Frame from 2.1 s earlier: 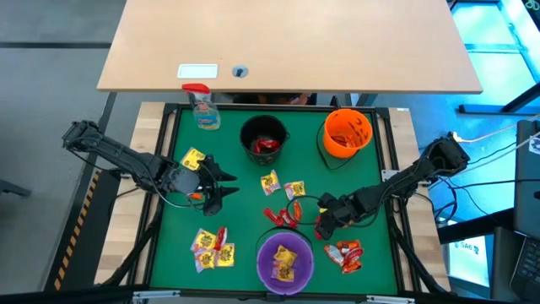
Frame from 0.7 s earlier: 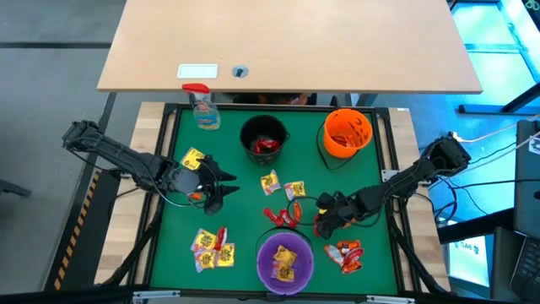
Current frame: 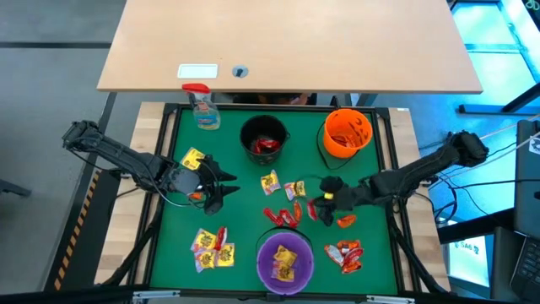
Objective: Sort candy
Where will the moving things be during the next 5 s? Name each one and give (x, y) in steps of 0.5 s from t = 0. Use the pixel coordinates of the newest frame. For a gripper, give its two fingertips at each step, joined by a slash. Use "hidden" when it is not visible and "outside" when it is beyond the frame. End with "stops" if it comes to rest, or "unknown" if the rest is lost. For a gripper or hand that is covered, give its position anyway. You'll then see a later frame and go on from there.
red wrapped candy: (312, 210) (283, 152) (277, 144) (270, 135) stops
robot's left gripper: (237, 179)/(239, 188) (238, 179)/(239, 188) (239, 178)/(241, 187) (239, 179)/(241, 188) (238, 182)/(240, 191) (235, 189)/(236, 199) (233, 189)/(235, 199) (233, 192)/(234, 202) (233, 183)/(235, 193) (234, 185)/(235, 195) (233, 189)/(234, 199)
robot's right gripper: (311, 202)/(311, 201) (285, 145)/(285, 144) (270, 120)/(270, 120) (270, 125)/(274, 118) (277, 154)/(279, 147) (292, 165)/(294, 159) (309, 183)/(311, 176) (311, 191)/(312, 184) (316, 192)/(317, 186) (322, 204)/(322, 198) (344, 222)/(344, 215)

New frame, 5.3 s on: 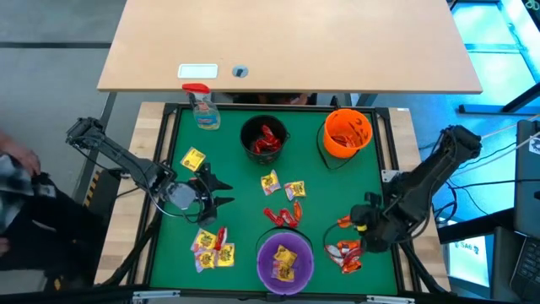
orange wrapped candy: (347, 221) (347, 221) (347, 221) (347, 221) (347, 221) (347, 221) (346, 221) (342, 207) (336, 184) (333, 157) (337, 135)
robot's left gripper: (233, 189)/(234, 199) (233, 189)/(234, 198) (233, 189)/(234, 198) (233, 188)/(234, 197) (233, 187)/(234, 197) (233, 187)/(234, 197) (233, 187)/(234, 197) (233, 186)/(235, 195) (233, 181)/(235, 191) (232, 175)/(235, 184) (231, 173)/(235, 182)
robot's right gripper: (355, 230)/(356, 221) (353, 225)/(355, 210) (353, 224)/(355, 210) (353, 220)/(355, 206) (345, 221)/(346, 207) (342, 222)/(343, 208) (347, 227)/(348, 214) (346, 223)/(346, 216) (336, 207)/(337, 204) (334, 160)/(336, 157) (341, 131)/(343, 129)

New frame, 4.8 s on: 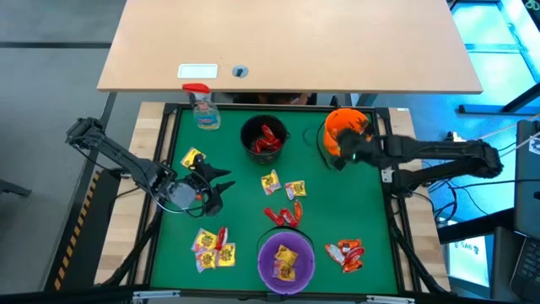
robot's right gripper: (337, 139)/(339, 137) (347, 126)/(350, 124) (345, 128)/(353, 122) (343, 133)/(349, 127) (337, 158)/(339, 150) (336, 193)/(336, 183) (336, 225)/(335, 214) (344, 248)/(341, 236) (344, 267)/(341, 255) (342, 275)/(339, 263) (342, 276)/(339, 264)

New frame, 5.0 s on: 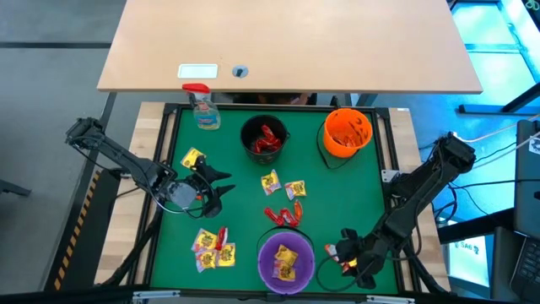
red wrapped candy: (353, 256) hidden hidden hidden hidden hidden hidden hidden (347, 251) (328, 220) (308, 189)
robot's right gripper: (343, 276)/(340, 264) (347, 280)/(343, 268) (340, 287)/(336, 275) (341, 286)/(336, 273) (349, 275)/(344, 259) (350, 265)/(346, 250) (351, 263)/(348, 252) (353, 259)/(352, 255) (356, 257)/(355, 254) (341, 239)/(341, 236) (308, 192)/(309, 190)

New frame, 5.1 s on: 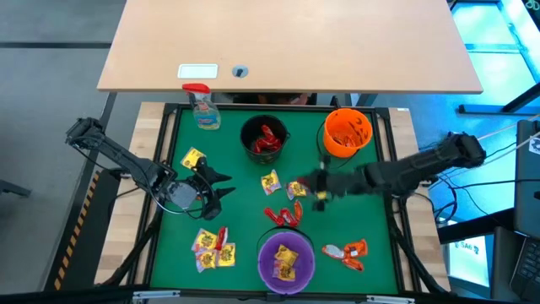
red wrapped candy: (305, 183) (283, 130) (275, 138) (269, 144) stops
orange and white wrapped candy: (334, 252) (334, 252) (334, 252) (334, 252) (334, 252) (334, 252) (334, 252) (334, 252) (334, 250) (335, 247) (341, 218)
robot's right gripper: (298, 181)/(298, 178) (279, 125)/(280, 123) (274, 127)/(278, 121) (281, 135)/(282, 123) (310, 207)/(306, 193) (335, 243)/(331, 229) (350, 255)/(348, 243) (343, 258)/(343, 246) (339, 258)/(339, 247) (340, 252)/(340, 250) (341, 229)/(341, 227)

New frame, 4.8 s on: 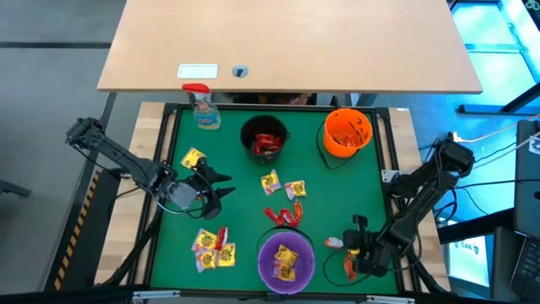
orange and white wrapped candy: (337, 243) (346, 180) (359, 138) (344, 121) (342, 130) (342, 137) stops
robot's left gripper: (233, 179)/(235, 188) (233, 179)/(236, 188) (233, 179)/(236, 188) (233, 178)/(236, 187) (233, 179)/(236, 188) (233, 179)/(236, 188) (233, 179)/(236, 189) (234, 172)/(237, 181) (203, 156)/(209, 162) (192, 152)/(199, 157) (196, 157)/(202, 162)
robot's right gripper: (342, 246)/(342, 244) (346, 186)/(347, 185) (358, 141)/(360, 141) (338, 128)/(339, 127) (345, 132)/(347, 131) (335, 134)/(342, 129) (333, 156)/(337, 149) (323, 185)/(326, 175) (315, 201)/(318, 191) stops

